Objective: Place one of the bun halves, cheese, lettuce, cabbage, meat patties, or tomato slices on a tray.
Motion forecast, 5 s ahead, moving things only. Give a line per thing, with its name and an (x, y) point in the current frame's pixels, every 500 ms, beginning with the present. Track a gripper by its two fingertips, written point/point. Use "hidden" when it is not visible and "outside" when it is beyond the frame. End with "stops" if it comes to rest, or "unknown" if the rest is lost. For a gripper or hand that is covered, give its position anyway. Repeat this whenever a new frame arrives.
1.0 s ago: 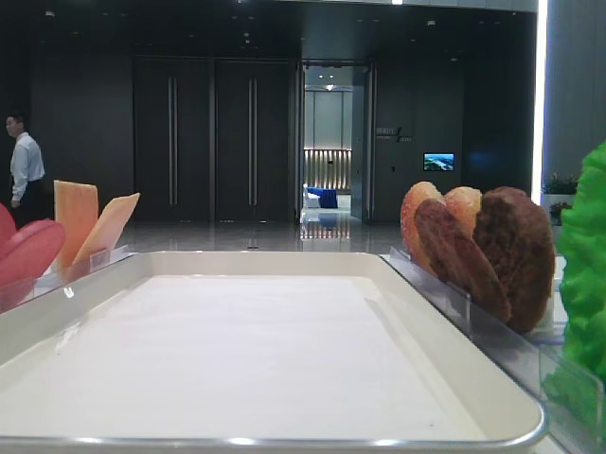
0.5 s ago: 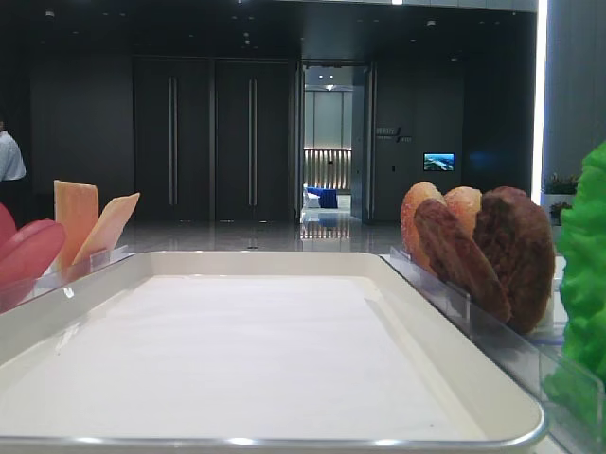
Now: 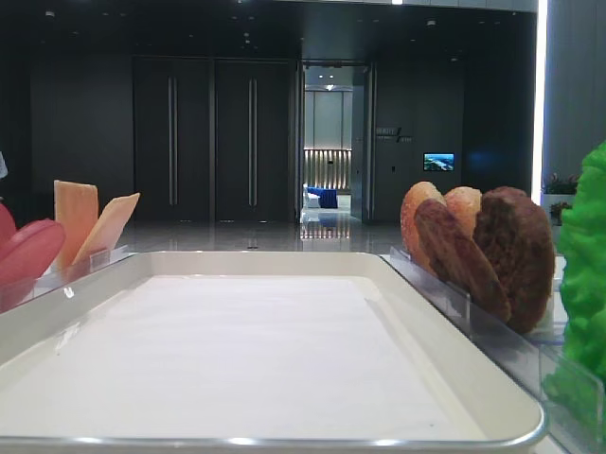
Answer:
toasted bun half: hidden hidden hidden hidden hidden hidden hidden hidden (82, 167) (141, 173) (212, 188)
black robot gripper: outside outside outside outside outside outside outside outside (47, 98)/(93, 100) (102, 111)/(143, 110) (168, 139)/(202, 133)

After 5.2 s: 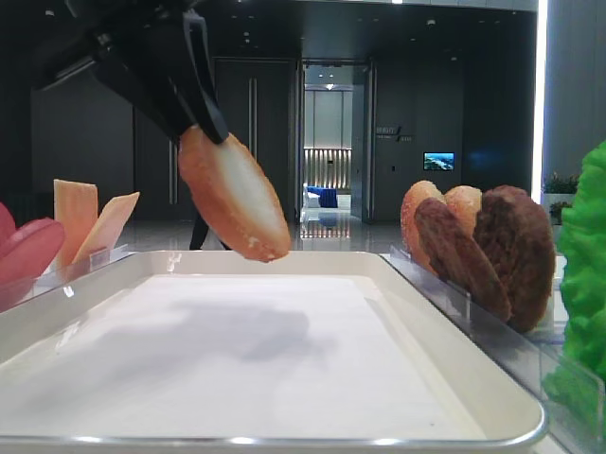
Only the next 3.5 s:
toasted bun half: (233, 194) (267, 271) (241, 294) (220, 328) stops
black robot gripper: (187, 149)/(220, 141) (219, 229)/(250, 219) (164, 266)/(241, 238) (129, 110)/(221, 82) outside outside outside outside

